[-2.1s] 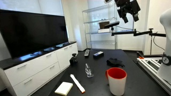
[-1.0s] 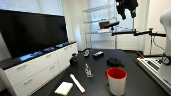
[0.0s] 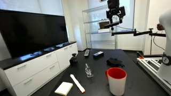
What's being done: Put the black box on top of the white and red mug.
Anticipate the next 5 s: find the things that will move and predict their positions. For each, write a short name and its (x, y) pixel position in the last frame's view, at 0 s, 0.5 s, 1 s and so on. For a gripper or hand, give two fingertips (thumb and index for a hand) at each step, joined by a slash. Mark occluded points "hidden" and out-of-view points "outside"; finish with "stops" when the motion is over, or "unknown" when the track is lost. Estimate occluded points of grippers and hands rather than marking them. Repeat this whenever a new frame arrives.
human hand: (159, 24)/(157, 26) (160, 20)/(159, 21) (162, 15)/(160, 17) (162, 19)/(160, 21) (161, 22)/(159, 23) (158, 23)/(155, 25) (156, 25)/(154, 26) (161, 21)/(158, 22) (160, 22)/(158, 23) (160, 23)/(157, 25) (160, 24)/(157, 26)
gripper: (112, 24)/(121, 23) (105, 33)/(111, 34) (104, 35)/(107, 36) (101, 39)/(105, 41) (97, 42)/(101, 44) (98, 44)/(102, 47) (97, 45)/(101, 47) (97, 47)/(101, 50) (96, 49)/(100, 52) (96, 50)/(100, 53) (96, 51)/(100, 55)

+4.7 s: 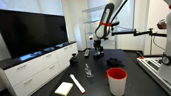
black and blue box: (98, 55) (98, 55) (98, 54) (97, 52) (93, 45) (90, 39) (94, 42) (94, 44) (94, 46) (95, 54) (100, 64)
gripper: (96, 51)/(101, 54) (96, 52)/(100, 55) (96, 54)/(100, 56) (96, 53)/(99, 55) (90, 43)/(94, 45) (87, 40)/(92, 43) (90, 42)/(96, 44) (89, 45)/(96, 47) (89, 45)/(97, 47) (86, 53)/(95, 55) (94, 67)/(104, 67)

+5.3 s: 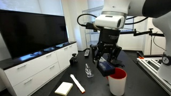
black and blue box: (104, 66) (105, 68) (105, 69) (106, 71) (107, 74) (108, 73) (111, 68) (114, 64) (115, 65) (115, 66) (116, 67)
gripper: (97, 66)/(106, 66) (98, 67)/(107, 65) (101, 72)/(109, 69) (101, 73)/(108, 70) (103, 77)/(110, 73) (104, 77)/(110, 72) (107, 72)/(113, 67) (110, 68)/(115, 63) (111, 68)/(116, 63) (112, 69)/(117, 65) (112, 70)/(117, 65)

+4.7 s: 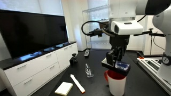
black and blue box: (116, 66) (116, 67) (117, 68) (117, 69) (118, 71) stops
gripper: (112, 70)/(117, 65) (113, 70)/(118, 65) (113, 71)/(118, 66) (114, 72)/(119, 67) (114, 74)/(119, 69) (114, 74)/(119, 69) (114, 74)/(119, 69) (114, 74)/(119, 69) (114, 74)/(119, 69) (114, 74)/(119, 69) (113, 75)/(121, 67)

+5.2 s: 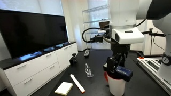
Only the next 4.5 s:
human hand: outside outside outside outside (162, 0)/(160, 2) (161, 0)/(159, 1) (160, 1)/(156, 2) (158, 2)/(154, 3) (156, 2)/(153, 3) (156, 3)/(152, 4)
gripper: (113, 75)/(121, 67) (112, 75)/(121, 66) (111, 71)/(120, 63) (103, 58)/(114, 53) (100, 49)/(113, 47) (102, 52)/(117, 50) (101, 52)/(116, 51) (101, 49)/(113, 50) (99, 48)/(109, 50) (99, 48)/(107, 50)

